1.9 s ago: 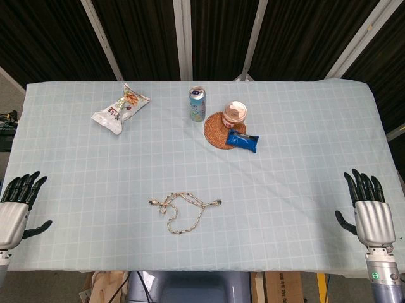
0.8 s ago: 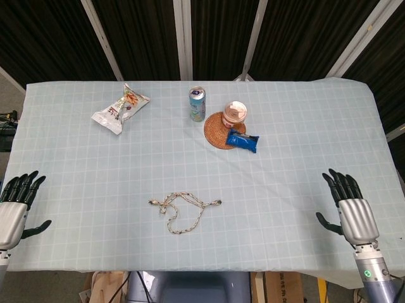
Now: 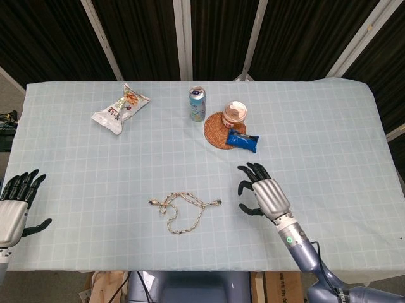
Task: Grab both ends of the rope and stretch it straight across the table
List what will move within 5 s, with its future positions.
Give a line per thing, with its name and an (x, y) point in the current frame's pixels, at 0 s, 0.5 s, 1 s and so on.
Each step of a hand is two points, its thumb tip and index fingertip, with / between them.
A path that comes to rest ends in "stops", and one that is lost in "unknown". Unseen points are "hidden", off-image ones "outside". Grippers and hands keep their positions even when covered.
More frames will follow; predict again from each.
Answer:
beige braided rope: (183, 208) (183, 208) (183, 208) (183, 208) (183, 208) (183, 208) (183, 208) (186, 209) (188, 209) (190, 209) (194, 209)
left robot hand: (51, 219)/(46, 175) (52, 219)/(46, 174) (52, 218)/(46, 174) (52, 218)/(45, 173) (52, 218)/(45, 173) (52, 217)/(45, 172) (52, 218)/(46, 173) (80, 207)/(82, 172) (124, 202)/(129, 182) (150, 202)/(154, 190) (163, 201)/(166, 192)
right robot hand: (239, 205)/(239, 194) (220, 208)/(219, 203) (213, 209)/(212, 202) (211, 206)/(211, 201) (211, 205)/(212, 201) (212, 205)/(212, 201) (215, 204)/(215, 201) (219, 206)/(218, 203) (222, 206)/(221, 203) (227, 204)/(226, 201) (232, 202)/(231, 199)

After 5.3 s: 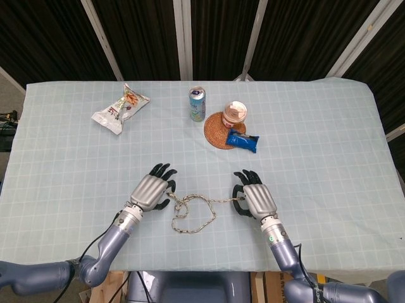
beige braided rope: (196, 208) (196, 208) (197, 208) (197, 208) (198, 208) (199, 208) (204, 202) (202, 192) (199, 187) (200, 191) (199, 197)
left robot hand: (170, 199)/(173, 193) (174, 199)/(178, 192) (175, 198)/(178, 192) (175, 197)/(177, 193) (176, 196)/(177, 194) (171, 195)/(171, 193) (144, 187)/(144, 184) (103, 185)/(103, 182) (74, 190)/(73, 187) (69, 194)/(68, 191) (74, 200)/(73, 197)
right robot hand: (235, 201)/(234, 198) (235, 201)/(234, 198) (236, 200)/(235, 197) (237, 200)/(236, 197) (238, 199)/(237, 196) (242, 198)/(242, 194) (267, 189)/(267, 186) (299, 185)/(299, 182) (324, 188)/(324, 184) (330, 194)/(331, 191) (328, 198)/(328, 194)

